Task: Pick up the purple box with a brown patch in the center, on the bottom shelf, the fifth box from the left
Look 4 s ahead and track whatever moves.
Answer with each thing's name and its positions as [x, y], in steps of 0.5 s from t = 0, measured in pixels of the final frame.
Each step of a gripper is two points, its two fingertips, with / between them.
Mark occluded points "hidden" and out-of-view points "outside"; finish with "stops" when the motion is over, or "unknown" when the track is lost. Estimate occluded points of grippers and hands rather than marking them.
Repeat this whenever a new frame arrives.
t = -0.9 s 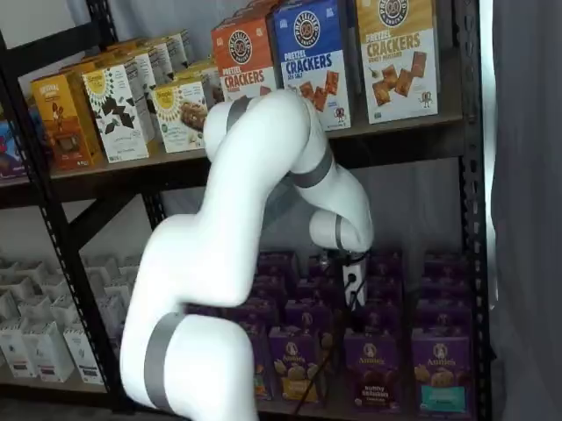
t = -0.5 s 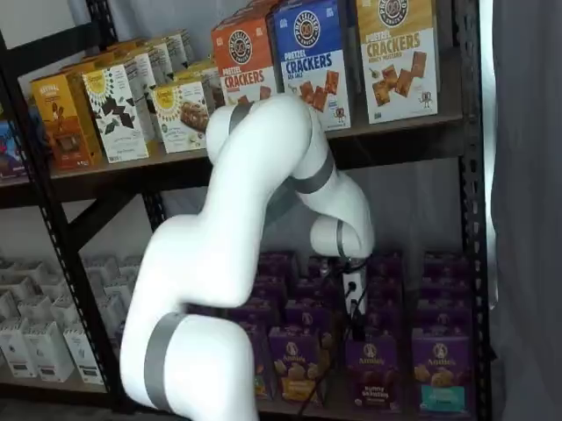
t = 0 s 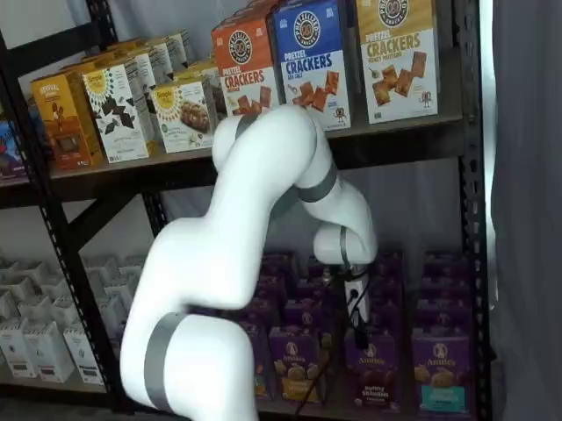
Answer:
purple box with brown patch: [372, 370] [372, 370] [372, 370] [372, 370] [373, 370] [375, 370] [360, 370] [345, 369] [336, 369]
gripper: [361, 343]/[364, 316] [365, 352]/[367, 325] [365, 357]/[368, 333] [366, 357]/[367, 341] [367, 355]/[368, 345] [368, 356]/[369, 347] [360, 351]/[361, 342] [346, 348]/[348, 337] [322, 360]/[325, 349]

